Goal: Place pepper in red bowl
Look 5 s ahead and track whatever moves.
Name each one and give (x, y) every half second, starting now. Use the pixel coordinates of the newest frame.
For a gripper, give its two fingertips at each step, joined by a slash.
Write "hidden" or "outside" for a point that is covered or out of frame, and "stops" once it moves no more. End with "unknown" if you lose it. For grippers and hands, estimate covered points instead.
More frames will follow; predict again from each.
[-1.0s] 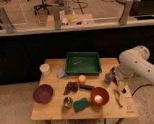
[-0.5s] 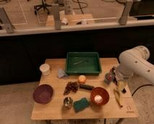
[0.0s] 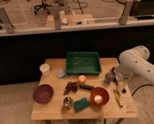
red pepper: (109, 78) (109, 78) (109, 78) (109, 78) (109, 78) (109, 78) (109, 78) (109, 78) (108, 78) (107, 77) (104, 85)
robot's right gripper: (119, 90)/(114, 73) (119, 90)/(114, 73) (119, 90)/(114, 73) (119, 90)/(115, 73) (119, 90)/(116, 73) (115, 90)/(114, 75) (113, 87)/(112, 73) (111, 85)/(110, 75) (109, 80)/(109, 79) (108, 77)/(108, 76) (108, 83)/(107, 82)

